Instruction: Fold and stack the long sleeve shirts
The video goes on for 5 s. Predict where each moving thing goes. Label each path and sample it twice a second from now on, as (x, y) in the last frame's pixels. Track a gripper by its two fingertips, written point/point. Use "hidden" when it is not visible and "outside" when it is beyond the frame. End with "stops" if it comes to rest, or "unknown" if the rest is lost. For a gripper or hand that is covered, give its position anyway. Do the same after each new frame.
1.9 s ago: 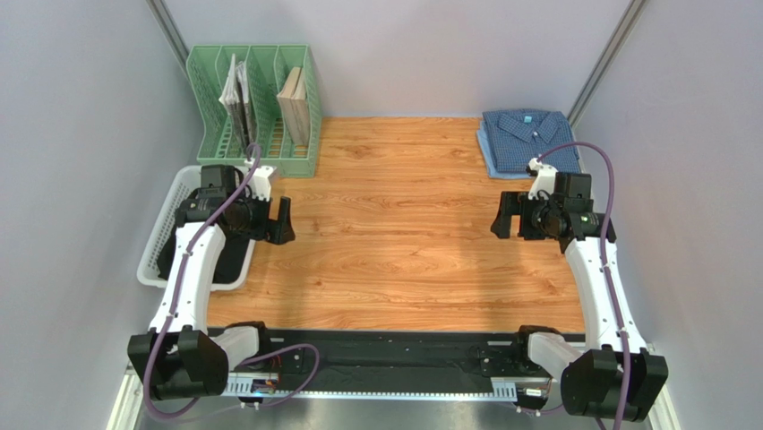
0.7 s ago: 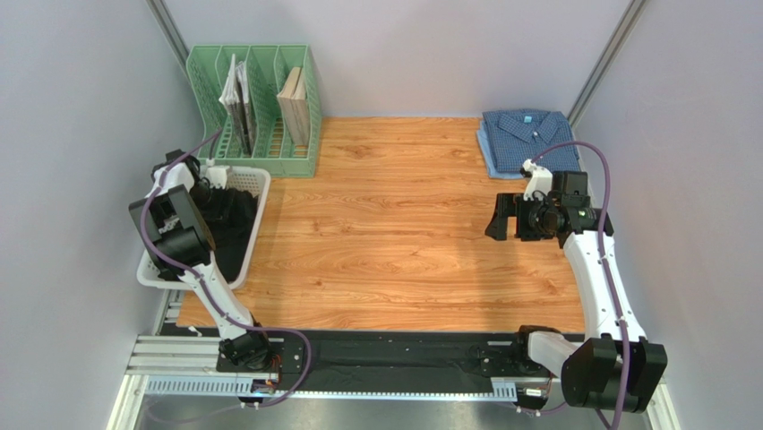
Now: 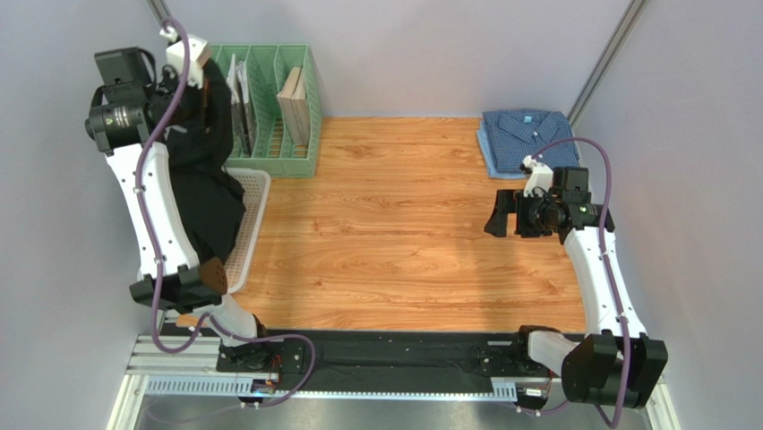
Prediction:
black long sleeve shirt: (203, 179) (289, 188) (289, 237) (287, 228) (281, 201) (329, 180) (379, 162) (371, 176) (369, 237) (366, 246) (370, 248)
robot's left gripper: (220, 112)/(220, 112) (353, 126)/(363, 145) (222, 199)/(249, 206) (214, 232)/(232, 236) (215, 131)/(215, 131) (318, 62)/(318, 62) outside outside (341, 176)/(354, 202) (286, 211)/(287, 241) (291, 199)/(291, 199)

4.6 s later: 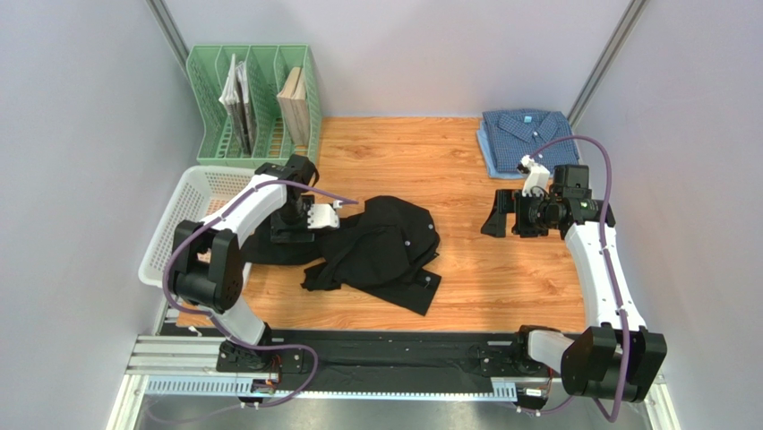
black long sleeve shirt: (365, 248) (371, 248) (377, 249) (396, 226) (403, 219) (403, 219) (403, 219) (395, 207) (399, 218) stops
robot's left gripper: (280, 220)/(280, 244) (315, 164)/(315, 164) (376, 253)/(377, 254) (402, 209)/(413, 226) (341, 219)/(350, 242) (326, 233)/(340, 253) (397, 233)/(402, 261) (362, 186)/(362, 186) (326, 201)/(326, 201) (342, 220)/(353, 242) (367, 256)/(370, 280)
robot's right gripper: (482, 231)/(510, 230) (482, 231)/(510, 230) (482, 231)/(510, 230) (483, 206)/(511, 205) (436, 228)/(459, 214) (408, 238)/(429, 216) (441, 247)/(465, 243) (448, 249)/(448, 249) (511, 233)/(513, 233) (467, 221)/(484, 218) (464, 255)/(487, 249)

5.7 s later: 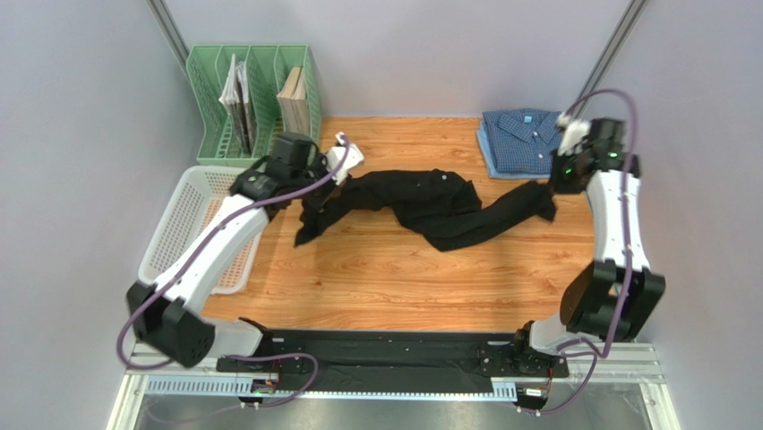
black long sleeve shirt: (424, 205) (487, 187) (470, 205) (420, 248) (420, 246) (423, 241) (429, 227) (409, 221) (379, 218) (387, 222) (387, 222)
robot's left gripper: (341, 195)/(341, 195) (321, 169)/(321, 169) (333, 262)/(332, 281) (368, 206)/(372, 220) (373, 214)/(373, 227) (367, 224)/(367, 224) (365, 203)/(365, 203) (347, 138)/(347, 138) (332, 195)/(332, 195) stops
robot's right gripper: (547, 190)/(547, 190) (663, 115)/(663, 115) (640, 128)/(640, 128) (584, 198)/(584, 198) (576, 194)/(576, 194) (565, 164)/(565, 164) (577, 140)/(577, 140) (580, 82)/(580, 82) (462, 252)/(473, 239) (479, 212)/(495, 208) (473, 194)/(487, 198)

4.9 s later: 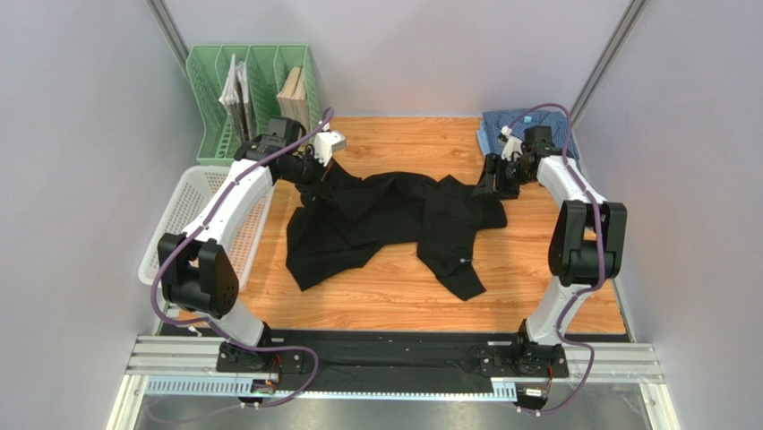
black long sleeve shirt: (387, 222) (387, 222) (434, 215) (482, 207) (529, 200) (458, 230) (411, 253) (414, 254) (415, 251) stops
robot's left gripper: (332, 196)/(332, 196) (332, 195)/(332, 195) (325, 175)/(325, 175) (291, 106)/(291, 106) (232, 125)/(232, 125) (297, 109)/(297, 109) (305, 144)/(325, 154) (320, 197)/(333, 210) (316, 220)/(325, 228) (308, 234)/(315, 241) (308, 227)/(321, 240)
robot's right gripper: (473, 195)/(487, 198) (468, 199)/(481, 205) (476, 175)/(476, 175) (555, 86)/(555, 86) (738, 110)/(738, 110) (594, 40)/(594, 40) (500, 116)/(531, 114) (507, 232)/(527, 230) (505, 239)/(512, 238) (508, 210)/(522, 207) (520, 208)/(543, 208)

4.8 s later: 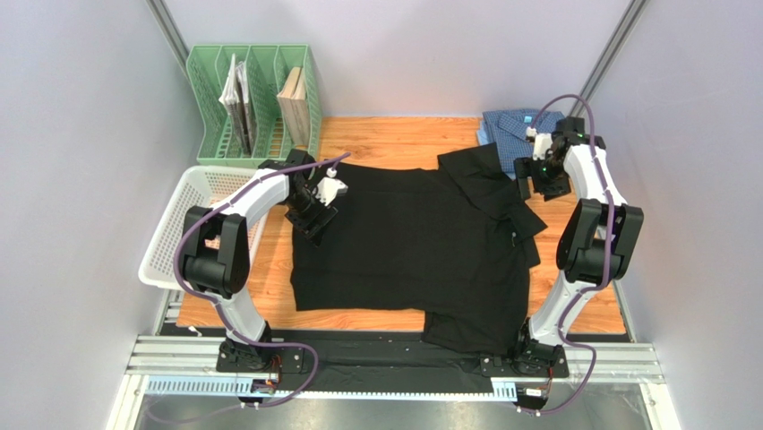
robot's left gripper: (306, 232)/(319, 244) (309, 227)/(323, 239) (312, 210)/(323, 220) (311, 194)/(325, 207) (312, 197)/(325, 209) (315, 194)/(328, 206) (331, 152)/(341, 167) (333, 154)/(339, 167) (332, 157)/(336, 169) (333, 165)/(333, 165) (333, 157)/(333, 157)
robot's right gripper: (518, 202)/(544, 200) (521, 219)/(544, 220) (527, 216)/(527, 216) (527, 215)/(550, 216) (532, 225)/(542, 225) (530, 214)/(530, 214) (530, 107)/(530, 107) (523, 84)/(523, 84) (524, 92)/(524, 92) (519, 105)/(519, 105) (519, 106)/(519, 106)

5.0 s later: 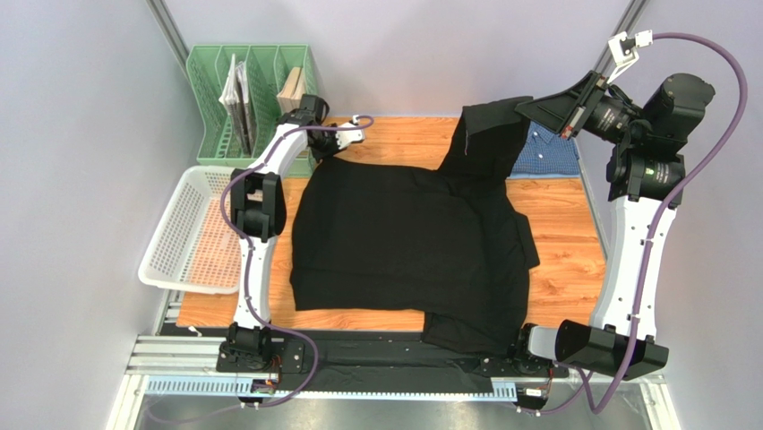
black long sleeve shirt: (421, 236) (420, 241) (415, 251) (411, 256) (417, 259) (417, 260) (417, 259) stops
robot's left gripper: (333, 157)/(333, 157) (325, 165)/(325, 165) (319, 198)/(319, 198) (323, 159)/(327, 181) (334, 158)/(335, 180) (329, 196)/(327, 213) (326, 176)/(330, 191) (304, 197)/(318, 202) (310, 192)/(322, 195) (313, 196)/(323, 197) (319, 198)/(319, 198)
robot's right gripper: (519, 106)/(519, 106) (523, 123)/(523, 123) (509, 191)/(509, 191) (518, 221)/(518, 221) (547, 232)/(547, 232) (546, 234)/(546, 234) (540, 214)/(540, 214) (535, 203)/(535, 203) (537, 197)/(537, 197) (539, 191)/(539, 191) (547, 180)/(547, 180)

